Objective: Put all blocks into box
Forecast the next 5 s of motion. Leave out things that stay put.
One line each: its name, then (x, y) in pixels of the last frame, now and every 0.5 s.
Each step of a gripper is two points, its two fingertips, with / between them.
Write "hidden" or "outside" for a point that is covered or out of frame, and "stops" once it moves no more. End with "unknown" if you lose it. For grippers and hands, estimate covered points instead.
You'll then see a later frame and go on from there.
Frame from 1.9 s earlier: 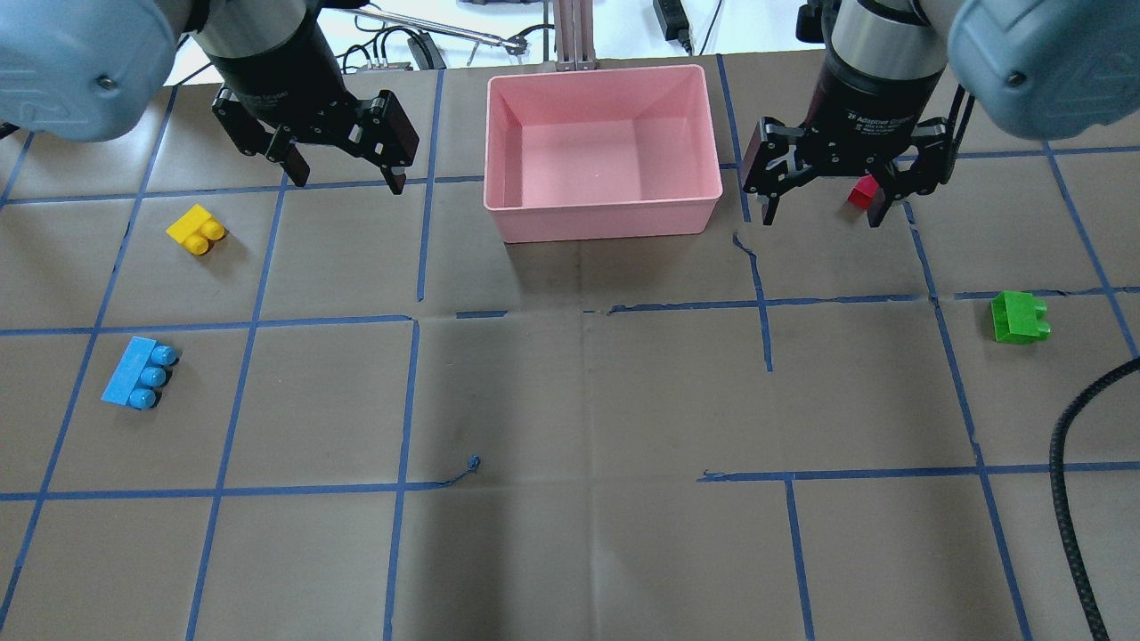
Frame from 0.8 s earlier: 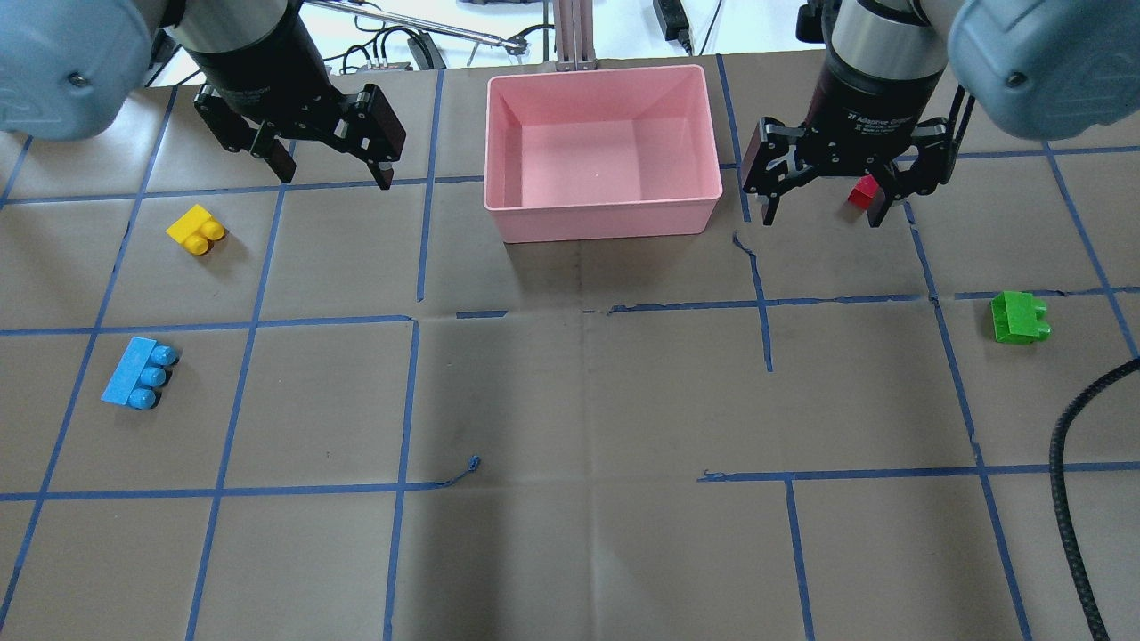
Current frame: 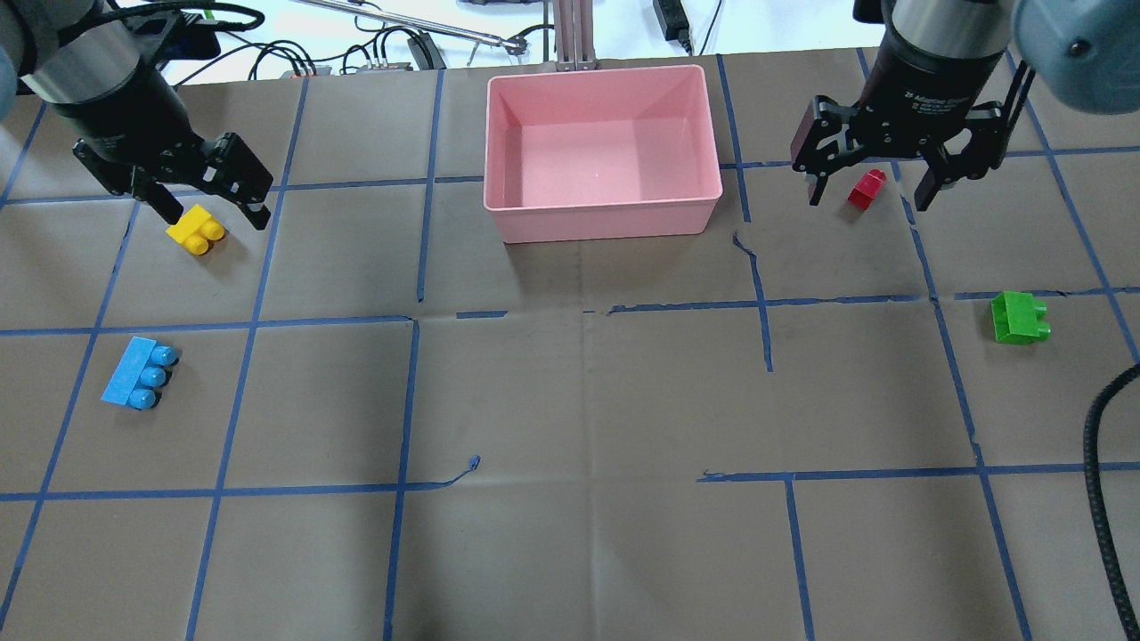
blue block: (139, 372) (139, 372) (139, 372) (139, 372) (137, 369) (131, 356) (125, 344) (179, 279) (255, 204) (403, 129) (497, 121)
green block: (1019, 317) (1019, 317) (1019, 317) (1019, 317) (1019, 317) (1019, 317) (1019, 317) (1019, 313) (1019, 307) (1025, 298) (1052, 262)
robot's left gripper: (183, 219)/(263, 223) (120, 255)/(183, 266) (106, 273)/(155, 294) (112, 326)/(158, 346) (123, 358)/(168, 378) (126, 366)/(164, 383) (146, 357)/(150, 359) (173, 300)/(178, 301) (276, 202)/(281, 202) (416, 121)/(422, 119) (511, 113)/(517, 111)
robot's right gripper: (817, 199)/(914, 205) (929, 185)/(1025, 191) (1047, 198)/(1138, 201) (1056, 217)/(1138, 219) (1015, 266)/(1086, 266) (988, 309)/(1054, 310) (989, 325)/(1053, 326) (993, 327)/(1044, 329) (1008, 314)/(1038, 315) (1022, 310)/(1031, 310) (1046, 275)/(1056, 275)

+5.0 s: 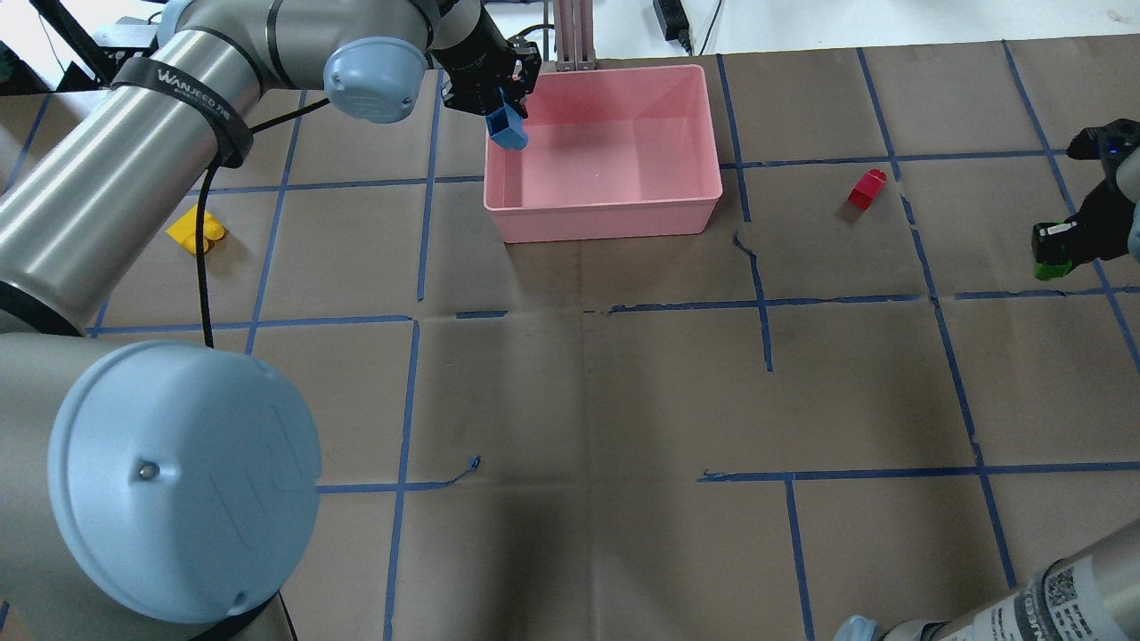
blue block: (506, 121) (529, 146) (545, 164) stops
green block: (1054, 258) (1031, 176) (955, 113) (758, 111) (635, 153) (605, 187) stops
yellow block: (196, 230) (196, 230) (196, 230) (196, 230) (196, 230) (196, 230) (197, 225) (197, 221) (198, 216) (329, 167) (468, 129)
robot's left gripper: (513, 115)/(521, 111) (496, 118)/(545, 95) (411, 113)/(469, 91) (283, 155)/(339, 150) (179, 187)/(228, 205) (166, 210)/(206, 236) (181, 218)/(216, 247) (193, 230)/(219, 249) (196, 219)/(226, 232) (311, 160)/(350, 160) (457, 138)/(497, 128)
robot's right gripper: (1048, 269)/(1058, 269) (1056, 194)/(1067, 194) (958, 114)/(969, 112) (757, 125)/(767, 124) (634, 160)/(646, 158) (598, 152)/(649, 145) (627, 138)/(693, 131) (728, 119)/(797, 119) (825, 114)/(893, 124) (851, 152)/(912, 171) (851, 177)/(908, 198)

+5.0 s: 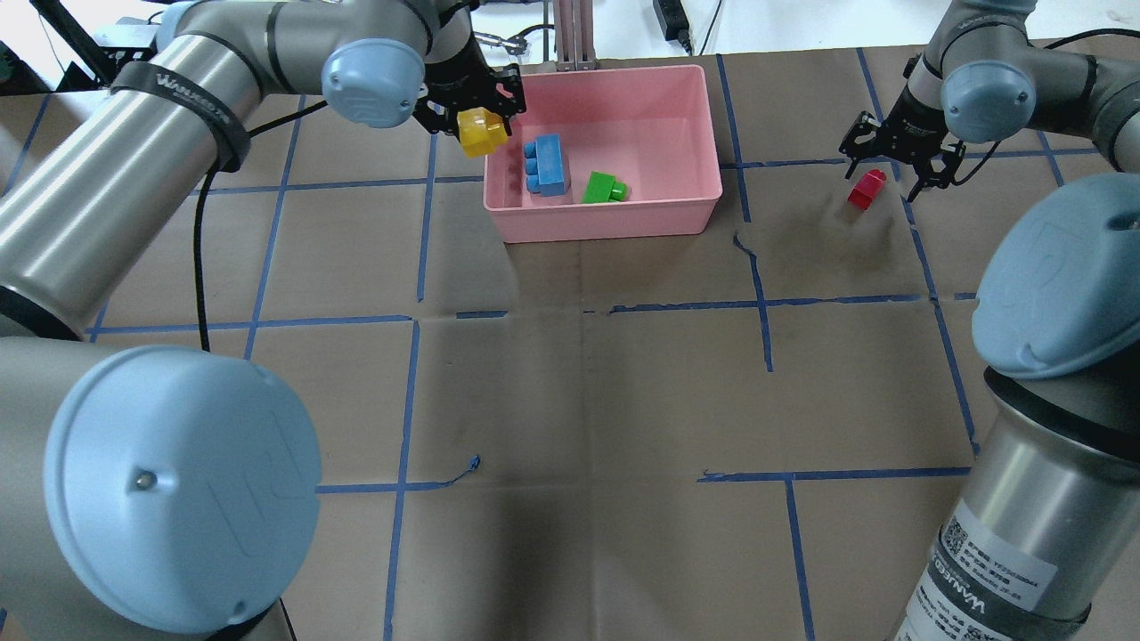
yellow block: (481, 130) (552, 199) stops
red block: (866, 189) (866, 189) (871, 187) (883, 133) (818, 80) (699, 115) (659, 147) (670, 175) (679, 196) stops
robot's left gripper: (468, 141)/(508, 131) (514, 147)/(560, 141) (473, 148)/(528, 147) (382, 163)/(457, 166) (308, 172)/(397, 174) (270, 178)/(361, 178) stops
robot's right gripper: (851, 177)/(907, 198) (851, 177)/(899, 197) (864, 179)/(884, 188) (872, 128)/(895, 137) (808, 72)/(833, 79) (670, 98)/(695, 104) (628, 143)/(656, 150) (615, 120)/(678, 136) (646, 95)/(716, 106) (723, 110)/(804, 110) (769, 176)/(862, 175)

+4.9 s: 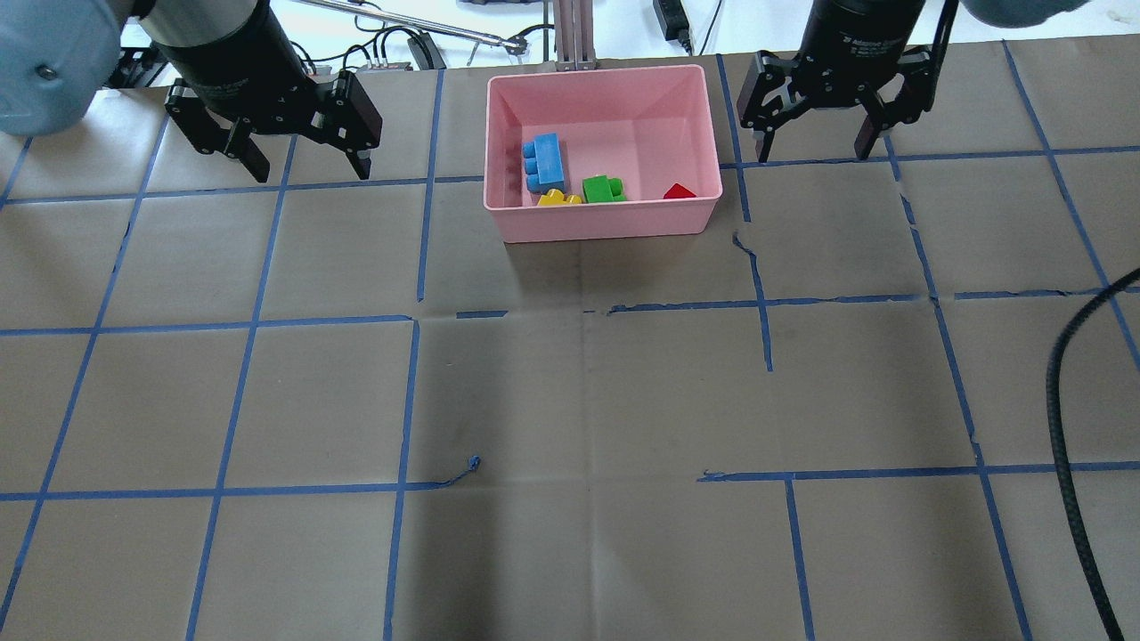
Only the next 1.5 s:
robot's right gripper: (763, 160)/(853, 159) (776, 197)/(873, 198) stops

